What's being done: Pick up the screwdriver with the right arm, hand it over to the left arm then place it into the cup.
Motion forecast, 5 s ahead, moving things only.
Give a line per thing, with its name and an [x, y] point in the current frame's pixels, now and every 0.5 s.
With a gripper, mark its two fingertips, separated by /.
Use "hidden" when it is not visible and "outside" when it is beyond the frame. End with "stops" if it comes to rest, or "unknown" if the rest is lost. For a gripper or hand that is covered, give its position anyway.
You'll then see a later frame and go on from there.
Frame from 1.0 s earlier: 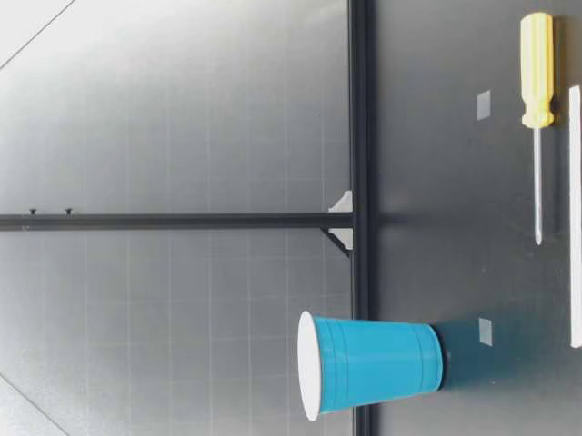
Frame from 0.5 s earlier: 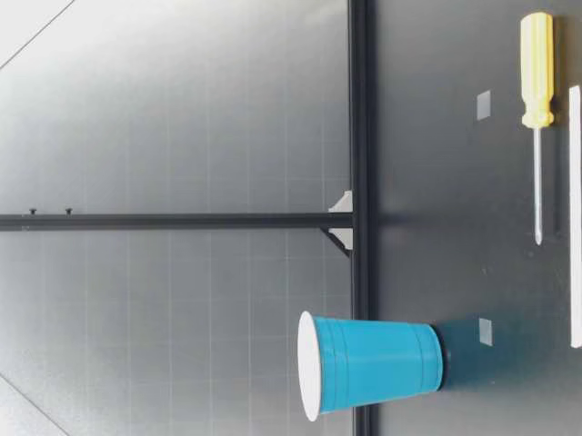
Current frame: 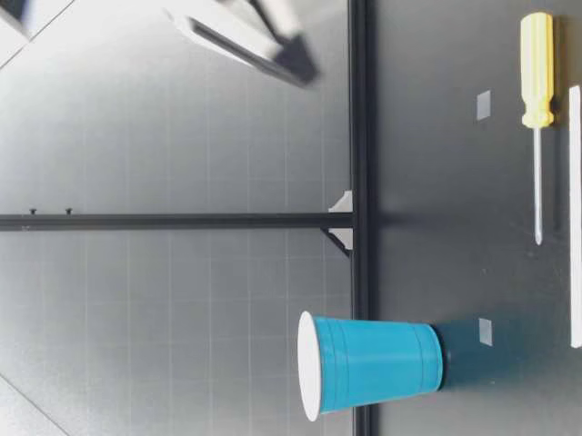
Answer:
yellow-handled screwdriver: [537, 120] [537, 120] [537, 120] [517, 129] [465, 150] [385, 190] [263, 255] [198, 287] [177, 295] [180, 303] [200, 343]
right gripper: [315, 78]/[300, 85] [491, 108]/[451, 122] [552, 111]/[513, 122] [539, 116]/[514, 124] [484, 138]/[471, 139] [404, 181]/[398, 177] [283, 255]/[283, 248] [219, 292]/[222, 282] [199, 301]/[206, 287] [187, 294]/[201, 275] [128, 259]/[156, 250]
left gripper: outside outside outside outside outside outside [116, 313]/[137, 302] [113, 307]/[128, 301] [108, 299]/[115, 299] [113, 306]/[120, 305] [144, 343]/[149, 342]

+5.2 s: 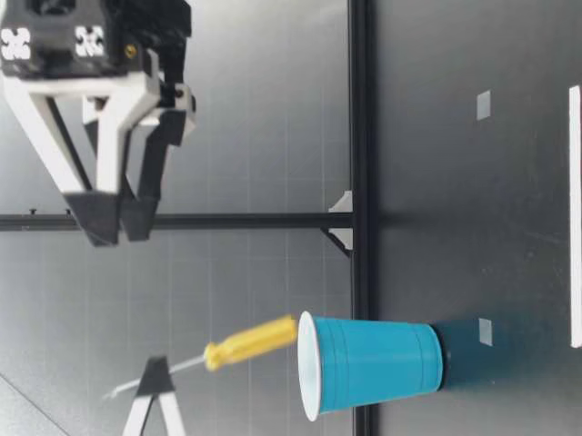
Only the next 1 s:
yellow-handled screwdriver: [207, 359] [238, 380] [278, 370]
left gripper: [156, 358]/[161, 357] [194, 375]/[198, 375] [234, 362]/[237, 362]

